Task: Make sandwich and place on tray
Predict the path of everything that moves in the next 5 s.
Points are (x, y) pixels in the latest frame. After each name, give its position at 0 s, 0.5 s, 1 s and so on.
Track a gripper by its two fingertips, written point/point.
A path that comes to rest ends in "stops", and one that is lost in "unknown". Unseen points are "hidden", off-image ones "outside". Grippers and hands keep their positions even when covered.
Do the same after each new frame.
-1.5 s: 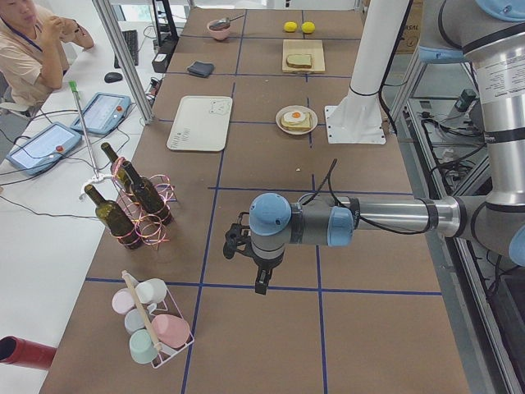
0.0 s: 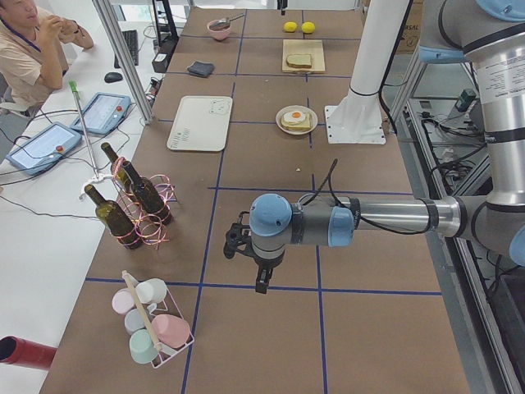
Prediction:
plain bread slice: (299, 61) (299, 61) (299, 61) (299, 61) (299, 61) (299, 61) (299, 61) (300, 61) (299, 72) (296, 92) (294, 113)
robot's right gripper: (283, 20)/(280, 15) (285, 38)/(284, 33) (290, 52)/(289, 47) (292, 57)/(292, 53) (294, 59)/(293, 56) (295, 60)/(294, 57) (294, 59)/(294, 59) (296, 56)/(295, 56) (290, 68)/(290, 68) (286, 94)/(286, 94) (287, 107)/(287, 107)

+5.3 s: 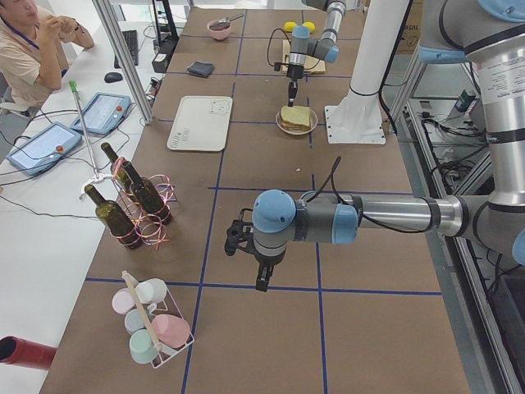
robot's left gripper: (263, 284)/(271, 255) (264, 285)/(272, 255) (260, 278)/(269, 249) (229, 246)/(246, 222) (215, 208)/(237, 191) (245, 172)/(262, 154) (274, 156)/(281, 137) (292, 144)/(292, 133) (293, 138)/(293, 127) (296, 137)/(296, 130) (297, 135)/(297, 134)
robot's right gripper: (290, 109)/(290, 109) (290, 108)/(289, 108) (277, 92)/(277, 89) (261, 68)/(261, 61) (266, 36)/(263, 28) (281, 15)/(277, 8) (284, 11)/(282, 4) stops

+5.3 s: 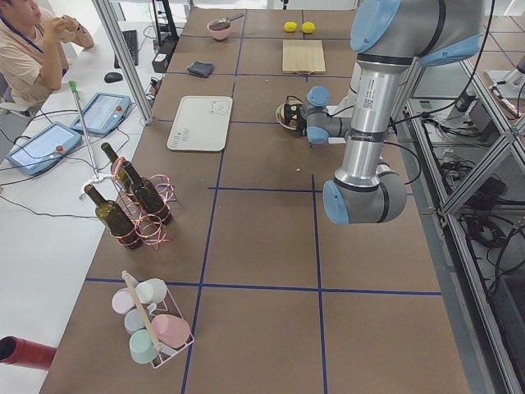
plain bread slice: (296, 113) (261, 107) (226, 101) (206, 103) (203, 112) stops
white plate with egg-topped bread: (296, 117) (262, 110) (228, 104) (209, 106) (205, 115) stops
robot's left gripper: (297, 131)/(297, 131) (278, 121)/(278, 120) (231, 112)/(231, 112) (204, 118)/(205, 118) (201, 126)/(202, 123) (201, 128)/(207, 113) (219, 134)/(229, 119) (224, 193)/(235, 173) (241, 260)/(252, 234) (259, 280)/(268, 252) (261, 283)/(270, 256)

